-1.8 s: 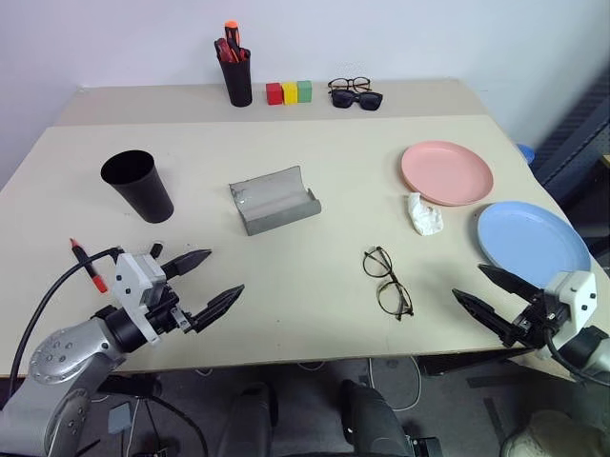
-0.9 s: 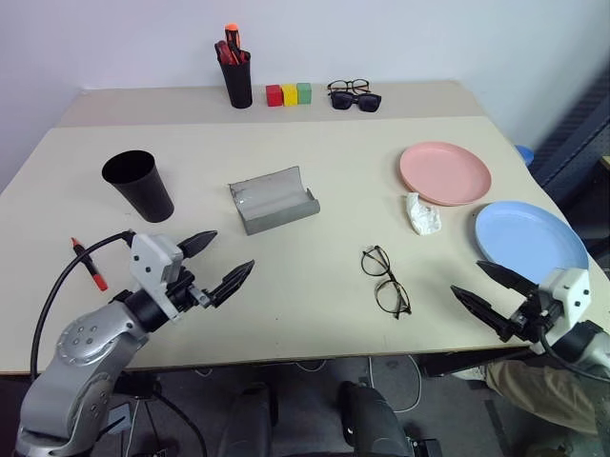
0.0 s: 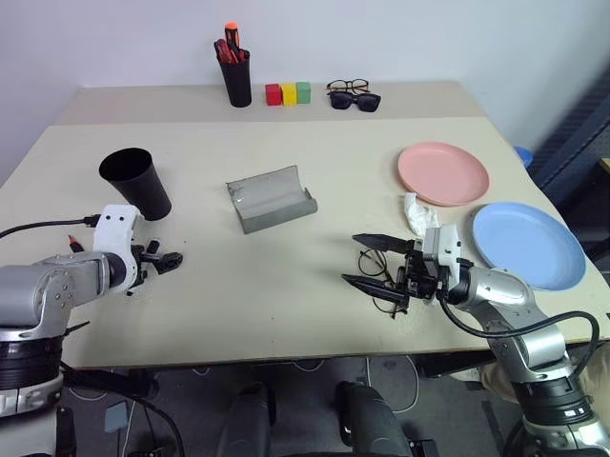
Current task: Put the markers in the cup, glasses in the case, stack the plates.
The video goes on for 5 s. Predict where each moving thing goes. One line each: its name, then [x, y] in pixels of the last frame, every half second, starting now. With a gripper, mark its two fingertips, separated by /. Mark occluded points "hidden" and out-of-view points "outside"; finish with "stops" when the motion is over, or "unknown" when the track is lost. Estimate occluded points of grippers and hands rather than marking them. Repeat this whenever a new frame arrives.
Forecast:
small black marker cap: [154, 249] [142, 192] [130, 134] [103, 79] [104, 115] hidden hidden hidden hidden hidden hidden
orange and black marker: [89, 266] hidden hidden hidden [89, 266] hidden hidden [89, 266] [118, 267] [155, 195] [123, 94]
left gripper: [158, 247]/[182, 256] [143, 190]/[162, 197] [128, 134]/[141, 137] [100, 79]/[109, 81] [100, 117]/[110, 117] [57, 155]/[88, 141] [50, 212]/[85, 205] [60, 254]/[86, 254] [107, 259]/[119, 259] [150, 185]/[162, 186] [112, 86]/[127, 86]
right gripper: [352, 237]/[341, 275] [353, 231]/[342, 268] [354, 224]/[342, 260] [356, 219]/[342, 254] [356, 216]/[342, 251] [359, 216]/[344, 250] [356, 216]/[341, 249] [354, 217]/[340, 250] [354, 218]/[341, 250] [354, 213]/[339, 245] [356, 210]/[340, 243]

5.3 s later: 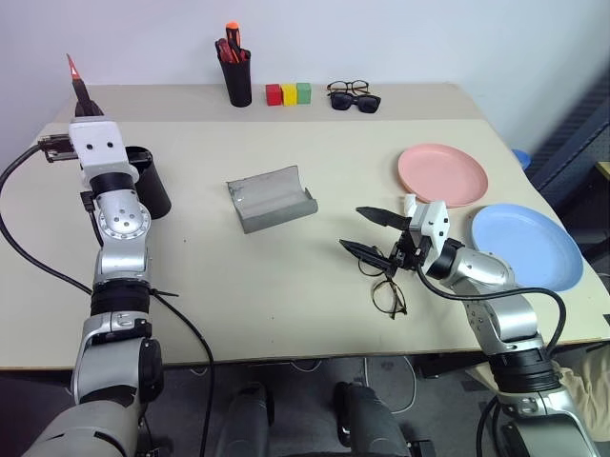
orange and black marker: [90, 109] [97, 123] [100, 125] [123, 150] [139, 174] stops
gray glasses case: [271, 200] [271, 200] [271, 200] [271, 200] [271, 200] [275, 204] [298, 222] [313, 233] [315, 229] [315, 225] [315, 222]
left gripper: [79, 102]/[93, 101] [85, 114]/[99, 113] [88, 115]/[101, 114] [109, 121]/[141, 122] [218, 168]/[250, 179] [263, 216]/[280, 233] [289, 237]/[300, 248] [304, 252]/[311, 265] [301, 245]/[307, 268] [295, 239]/[300, 275] [289, 232]/[293, 282]
right gripper: [356, 208]/[338, 241] [350, 206]/[335, 238] [342, 199]/[327, 233] [348, 193]/[331, 227] [371, 188]/[351, 220] [399, 192]/[373, 222] [410, 194]/[382, 223] [430, 214]/[400, 239] [419, 228]/[393, 251] [403, 246]/[381, 267] [386, 264]/[369, 282]

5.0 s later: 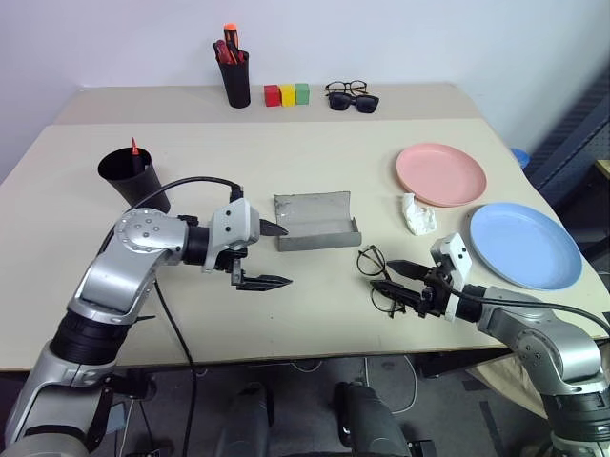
round thin-framed glasses: [384, 281] [383, 281] [376, 280] [369, 278] [369, 277] [369, 277] [369, 277] [368, 278] [361, 285] [373, 279] [355, 235]
left gripper: [289, 232]/[293, 282] [280, 239]/[290, 288] [275, 242]/[286, 289] [269, 242]/[283, 287] [267, 243]/[282, 287] [266, 246]/[281, 290] [258, 252]/[274, 296] [255, 254]/[271, 298] [251, 255]/[268, 300] stops
right gripper: [386, 264]/[369, 282] [386, 265]/[370, 284] [378, 269]/[365, 285] [379, 257]/[376, 263] [402, 232]/[398, 237] [392, 243]/[385, 250] [379, 244]/[358, 264] [371, 269]/[357, 287] [357, 270]/[351, 281] [368, 264]/[364, 270] [350, 222]/[347, 228]

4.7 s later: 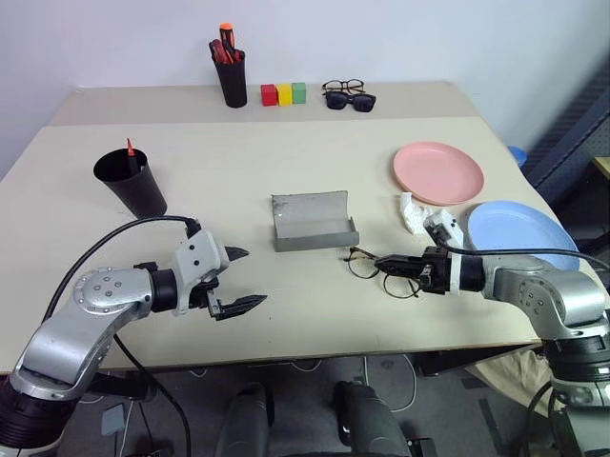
gray glasses case: [315, 222] [315, 222] [315, 222] [315, 222] [315, 222] [320, 228] [326, 238] [327, 241] [324, 241] stops
round thin-framed glasses: [383, 273] [337, 209] [315, 209] [318, 226] [322, 227] hidden hidden hidden hidden hidden hidden
blue plate: [527, 245] [527, 245] [527, 245] [527, 245] [527, 245] [527, 245] [527, 245] [527, 244] [526, 243] [527, 242] [496, 214]
left gripper: [250, 252]/[267, 296] [249, 257]/[267, 301] [244, 261]/[263, 304] [227, 216]/[253, 253] [233, 156]/[255, 175] [265, 165]/[278, 173] [301, 212]/[307, 218] [329, 223]/[335, 238] [358, 216]/[367, 247] [381, 214]/[392, 257] [367, 216]/[380, 257]
right gripper: [376, 259]/[374, 265] [333, 198]/[330, 204] [310, 196]/[309, 209] [345, 197]/[339, 227] [417, 225]/[395, 259] [450, 246]/[418, 276] [452, 237]/[418, 267] [463, 238]/[433, 260] [478, 241]/[457, 253] [489, 244]/[475, 248] [464, 214]/[449, 218]

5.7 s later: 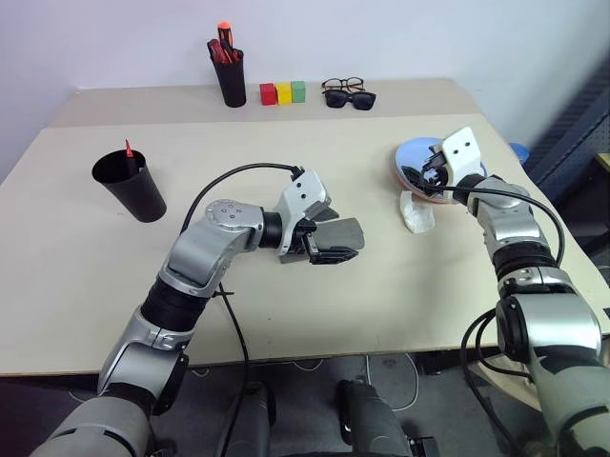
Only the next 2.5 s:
crumpled white tissue: [419, 215] [420, 214] [423, 192] [433, 129] [424, 153] [416, 177]
left gripper: [339, 215]/[358, 252] [330, 213]/[349, 249] [322, 213]/[342, 248] [303, 207]/[328, 240] [260, 217]/[289, 244] [216, 226]/[251, 248]
right gripper: [419, 162]/[401, 167] [421, 202]/[396, 215] [426, 190]/[414, 197] [445, 135]/[427, 144] [460, 180]/[439, 196] [475, 226]/[451, 248]

